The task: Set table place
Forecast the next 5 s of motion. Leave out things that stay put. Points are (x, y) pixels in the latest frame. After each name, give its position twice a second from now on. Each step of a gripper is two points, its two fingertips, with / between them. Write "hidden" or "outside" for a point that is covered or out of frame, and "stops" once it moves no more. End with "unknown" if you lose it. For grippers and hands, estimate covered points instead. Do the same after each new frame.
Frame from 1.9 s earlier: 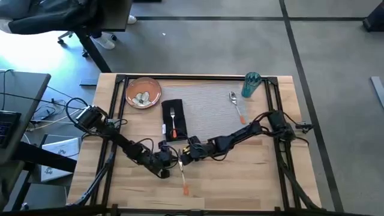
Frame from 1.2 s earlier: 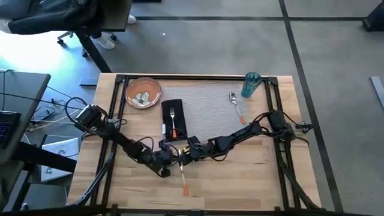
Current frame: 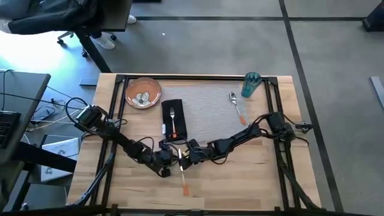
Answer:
knife with orange handle: (183, 173) (183, 173) (179, 174) hidden hidden (177, 192) (178, 193) hidden hidden (181, 164) (180, 166)
left gripper: (179, 159)/(177, 161) (179, 159)/(177, 161) (178, 159)/(176, 161) (177, 161)/(175, 163) (170, 168)/(167, 170) (164, 176)/(161, 178) (166, 180)/(162, 182) (170, 177)/(166, 180) (171, 172)/(167, 175) (171, 168)/(167, 171) (172, 169)/(168, 172)
right gripper: (181, 160)/(182, 166) (178, 161)/(181, 167) (177, 164)/(180, 168) (175, 169)/(179, 172) (176, 180)/(180, 183) (177, 189)/(181, 191) (178, 188)/(182, 191) (180, 187)/(183, 189) (181, 186)/(185, 188) (184, 173)/(187, 176) (183, 165)/(186, 170)

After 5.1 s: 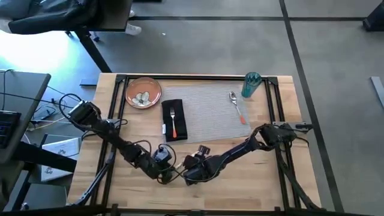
knife with orange handle: (179, 166) (180, 166) (180, 166) (181, 167) (183, 176) stops
left gripper: (172, 169)/(169, 172) (171, 171)/(168, 174) (170, 167)/(167, 170) (168, 160)/(165, 163) (169, 161)/(166, 164) (171, 162)/(168, 165) (173, 162)/(170, 165) (175, 160)/(172, 163) (178, 162)/(174, 165) (180, 162)/(177, 165) (182, 162)/(179, 164)

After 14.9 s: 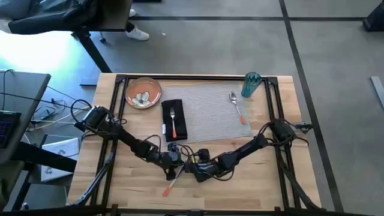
knife with orange handle: (177, 177) (177, 177) (178, 177) (181, 178) (183, 179) (186, 179) (187, 179) (189, 178) stops
left gripper: (184, 163)/(181, 165) (184, 163)/(181, 165) (184, 163)/(181, 165) (184, 163)/(181, 165) (184, 163)/(181, 165) (184, 163)/(181, 166) (184, 163)/(182, 166) (186, 164)/(183, 167) (189, 166)/(186, 168) (191, 168)/(188, 170) (192, 169)/(189, 171)
right gripper: (182, 167)/(185, 170) (182, 167)/(185, 169) (182, 166)/(185, 169) (182, 167)/(186, 169) (182, 167)/(187, 168) (183, 167)/(188, 168) (184, 167)/(189, 168) (187, 168)/(191, 170) (191, 170)/(196, 172) stops

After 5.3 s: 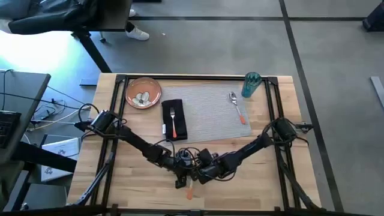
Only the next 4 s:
right gripper: (191, 172)/(196, 173) (193, 169)/(197, 171) (192, 169)/(196, 172) (199, 166)/(204, 172) (203, 172)/(211, 173) (196, 164)/(205, 167) (197, 164)/(205, 168) (196, 162)/(204, 167) (196, 160)/(203, 166)

